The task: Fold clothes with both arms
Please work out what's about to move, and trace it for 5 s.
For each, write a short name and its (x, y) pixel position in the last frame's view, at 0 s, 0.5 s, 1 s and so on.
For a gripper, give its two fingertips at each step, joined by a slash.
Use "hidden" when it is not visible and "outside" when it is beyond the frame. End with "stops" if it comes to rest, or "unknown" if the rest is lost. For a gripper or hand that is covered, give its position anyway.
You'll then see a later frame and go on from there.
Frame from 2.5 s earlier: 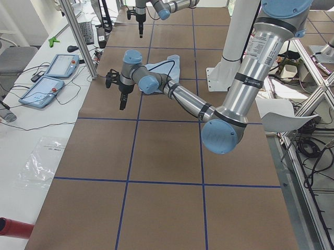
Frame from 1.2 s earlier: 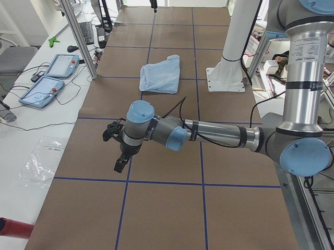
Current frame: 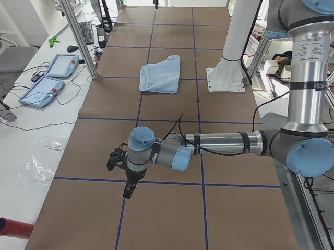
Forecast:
robot's left gripper: (129, 196)/(137, 178) (134, 193)/(141, 175) (137, 188)/(143, 170) (139, 182)/(144, 164) (143, 172)/(148, 154) (143, 172)/(147, 153) (143, 172)/(148, 154) (143, 174)/(148, 156) (143, 178)/(148, 159) stops
robot's right gripper: (157, 9)/(155, 5) (158, 6)/(157, 2) (159, 6)/(159, 2) (160, 7)/(160, 3) (161, 7)/(161, 4) (163, 6)/(164, 3) (166, 5)/(166, 1) stops

